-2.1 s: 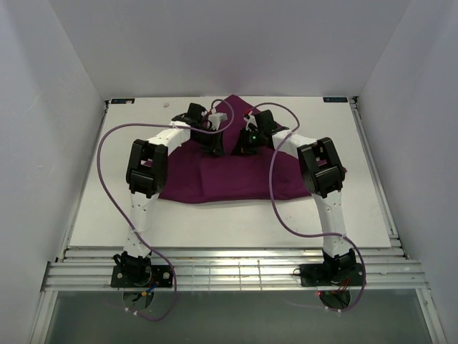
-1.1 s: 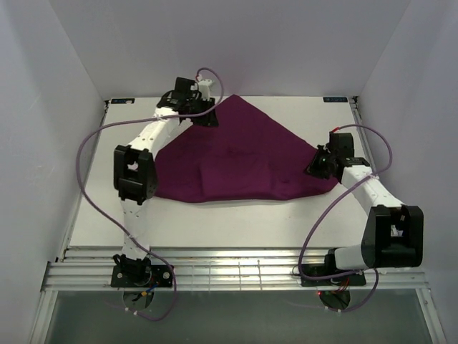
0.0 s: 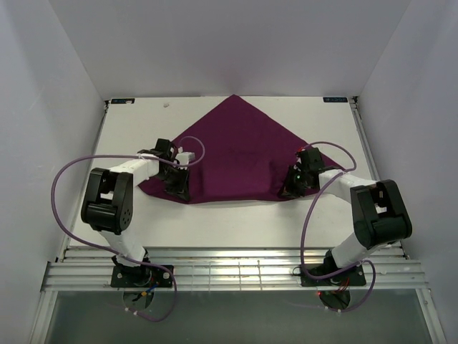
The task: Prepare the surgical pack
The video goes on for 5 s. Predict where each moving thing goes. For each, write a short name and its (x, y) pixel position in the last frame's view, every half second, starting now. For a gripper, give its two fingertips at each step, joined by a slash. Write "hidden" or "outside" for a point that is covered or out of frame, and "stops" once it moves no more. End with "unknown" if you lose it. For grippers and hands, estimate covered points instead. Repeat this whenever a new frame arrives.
robot's left gripper: (186, 200)/(189, 200) (173, 198)/(176, 198) (170, 197)/(173, 198) (163, 188)/(169, 188) (149, 172)/(158, 172) (125, 180)/(137, 175) (131, 173)/(139, 169) (136, 179)/(144, 174) (126, 182)/(137, 175) (135, 175)/(138, 173) (139, 169)/(139, 169)
robot's right gripper: (279, 193)/(280, 193) (290, 191)/(291, 192) (312, 192)/(312, 193) (332, 187)/(332, 187) (293, 147)/(294, 147) (292, 146)/(293, 146) (293, 145)/(293, 145) (296, 146)/(296, 146) (297, 148)/(297, 148) stops

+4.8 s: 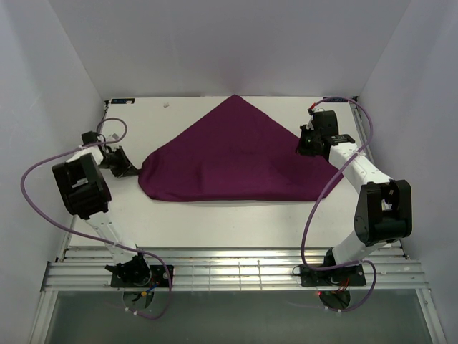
purple surgical drape: (238, 159) (240, 159) (247, 158) (253, 157) (255, 157) stops
robot's left gripper: (140, 173)/(140, 173) (149, 155)/(149, 155) (202, 145)/(202, 145) (244, 148)/(244, 148) (263, 153)/(263, 153) (268, 158)/(271, 159) (268, 148)/(279, 152) (200, 152)/(214, 157) (191, 187)/(205, 190) (194, 190)/(207, 192) (196, 189)/(209, 192)
robot's right gripper: (298, 149)/(298, 149) (298, 150)/(298, 150) (289, 159)/(290, 159) (283, 166)/(284, 167) (284, 166)/(284, 166) (284, 162)/(286, 163) (280, 162)/(287, 164) (267, 163)/(274, 165) (262, 166)/(269, 167) (261, 167)/(262, 168) (265, 154)/(265, 154)

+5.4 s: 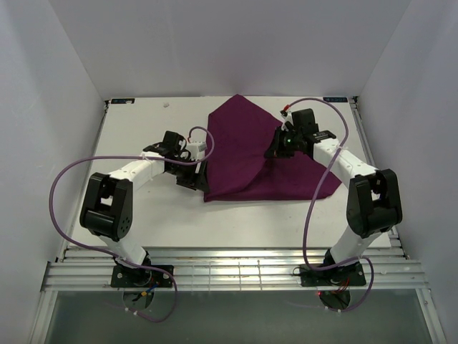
purple surgical drape: (258, 156) (258, 156) (258, 156) (258, 156) (258, 156) (258, 156) (260, 158) (258, 157) (249, 154) (244, 151) (239, 151)
robot's right gripper: (267, 154)/(267, 154) (269, 159)/(280, 161) (323, 158)/(335, 164) (343, 178)/(354, 186) (347, 170)/(354, 175) (344, 167)/(345, 168) (336, 170)/(337, 171) (310, 148)/(310, 149) (272, 144)/(273, 144) (227, 142)/(227, 142) (216, 146)/(216, 146)

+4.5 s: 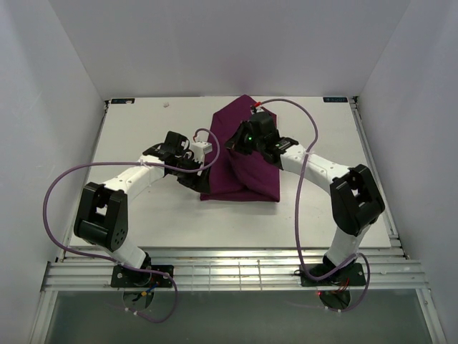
purple surgical drape: (243, 151) (238, 151) (236, 151) (236, 151) (236, 151) (236, 151) (236, 151) (233, 153) (229, 155) (226, 157) (225, 157)
robot's left gripper: (197, 186)/(210, 193) (198, 185)/(211, 192) (197, 185)/(210, 192) (199, 176)/(211, 184) (199, 160)/(212, 164) (193, 165)/(207, 168) (193, 177)/(207, 179) (196, 181)/(209, 182) (199, 190)/(207, 190) (193, 182)/(203, 183) (197, 146)/(206, 150)
robot's right gripper: (225, 143)/(226, 143) (214, 147)/(215, 147) (212, 151)/(212, 151) (203, 155)/(212, 159) (238, 128)/(246, 132) (271, 160)/(282, 164) (271, 177)/(284, 182) (269, 180)/(281, 183) (265, 176)/(275, 178) (263, 173)/(271, 175) (260, 132)/(261, 132)

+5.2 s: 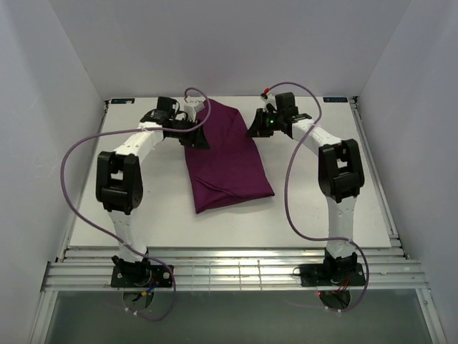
purple surgical drape: (225, 157) (226, 161) (227, 175) stops
robot's left gripper: (204, 146)/(210, 149) (206, 164)/(213, 165) (209, 178)/(214, 180) (209, 178)/(214, 181) (208, 177)/(214, 180) (207, 176)/(213, 178) (206, 171)/(213, 174) (207, 163)/(214, 166) (209, 159)/(216, 162) (212, 172)/(218, 175) (211, 173)/(218, 177)
robot's right gripper: (246, 134)/(246, 134) (237, 154)/(237, 154) (249, 170)/(250, 170) (230, 160)/(230, 160) (228, 170)/(228, 170) (243, 144)/(243, 144) (241, 165)/(242, 165) (243, 167)/(243, 167) (247, 155)/(247, 155) (241, 214)/(241, 214) (239, 202)/(239, 201)

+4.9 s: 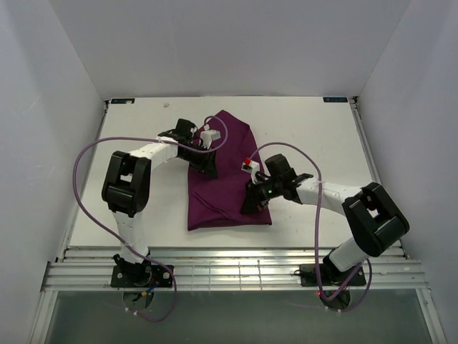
robot's left gripper: (211, 175)/(218, 178) (197, 155)/(206, 158) (186, 147)/(196, 148) (199, 147)/(204, 147) (197, 147)/(202, 147) (194, 145)/(199, 145) (195, 142)/(201, 142) (194, 143)/(200, 143) (190, 133)/(202, 133) (187, 139)/(200, 139) (201, 137)/(203, 137)
robot's right gripper: (241, 210)/(241, 209) (254, 142)/(258, 141) (262, 142)/(262, 142) (247, 132)/(247, 132) (247, 139)/(247, 140) (250, 135)/(250, 135) (250, 134)/(250, 134) (250, 133)/(250, 133) (255, 114)/(261, 117) (254, 130)/(261, 133) (253, 133)/(254, 133)

